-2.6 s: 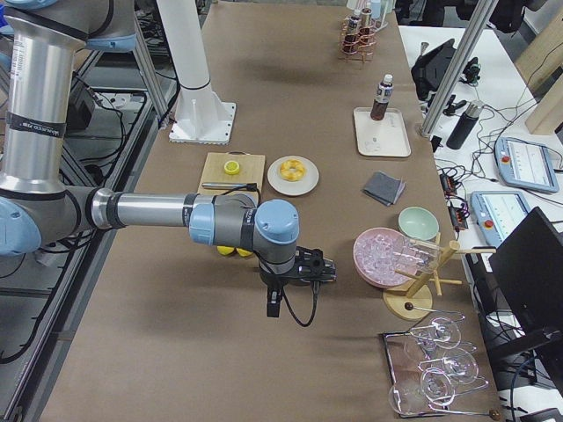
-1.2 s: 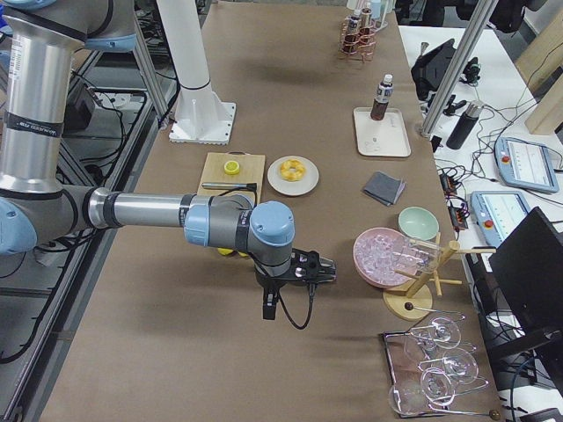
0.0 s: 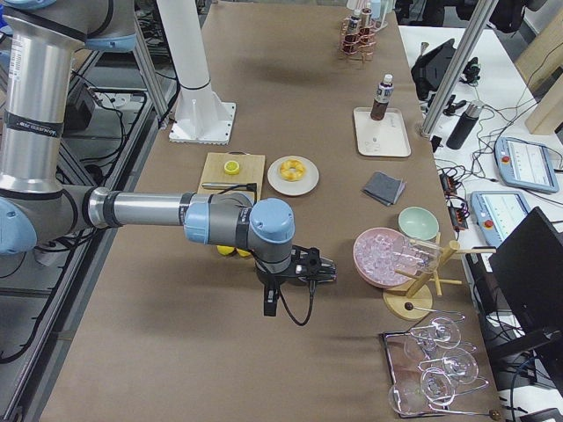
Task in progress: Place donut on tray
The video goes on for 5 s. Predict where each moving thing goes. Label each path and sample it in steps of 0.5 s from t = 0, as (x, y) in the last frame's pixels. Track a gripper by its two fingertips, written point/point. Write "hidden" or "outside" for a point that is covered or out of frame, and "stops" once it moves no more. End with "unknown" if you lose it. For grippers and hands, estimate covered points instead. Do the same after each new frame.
white round plate: (293, 175) (293, 175) (293, 175) (293, 175) (293, 175) (293, 175) (293, 175) (293, 175) (293, 175) (293, 164) (293, 152)
black robot gripper: (266, 315)/(274, 315) (274, 279)/(281, 279) (282, 243)/(289, 243) (287, 214)/(293, 214) (285, 204)/(290, 204) (285, 202)/(290, 202) (284, 201)/(289, 201) (284, 202)/(289, 202) (285, 203)/(289, 203) (287, 191)/(291, 191) (289, 178)/(293, 178)

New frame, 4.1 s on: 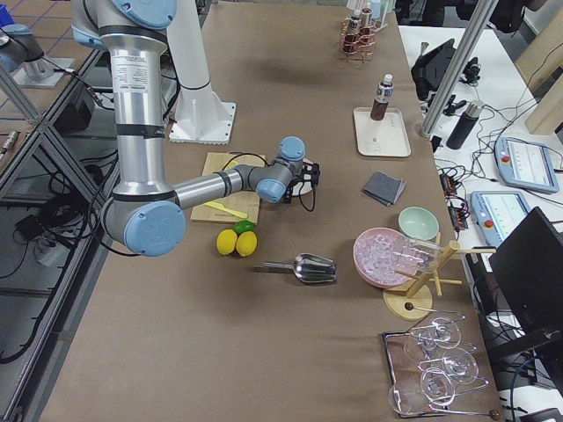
white round plate: (293, 175) (293, 163) (296, 150) (324, 135) (351, 123) (370, 127) (379, 132) (380, 136) stops
yellow glazed donut: hidden hidden hidden hidden (345, 118) hidden hidden (377, 133) stops
black robot gripper: (285, 202)/(289, 202) (287, 189)/(291, 189) (292, 176)/(296, 176) (325, 157)/(329, 158) (354, 142)/(358, 143) (369, 142)/(374, 144) (375, 144)/(380, 146) (375, 143)/(381, 145) (376, 146)/(382, 147) (377, 149)/(382, 150) (367, 153)/(373, 153)

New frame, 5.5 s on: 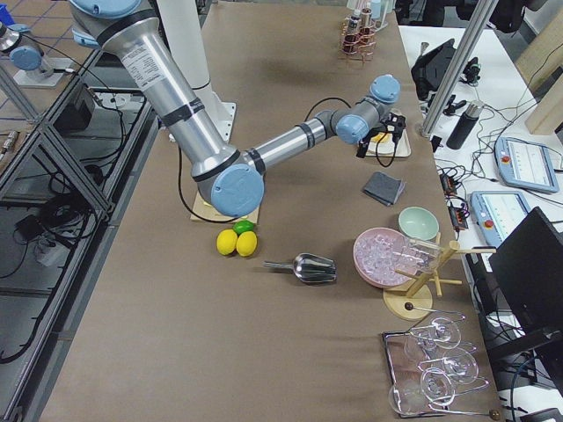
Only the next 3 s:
black robot gripper: (357, 156)/(363, 157) (326, 201)/(333, 202) (302, 252)/(309, 252) (293, 292)/(302, 292) (291, 302)/(300, 303) (290, 304)/(299, 305) (289, 306)/(298, 307)

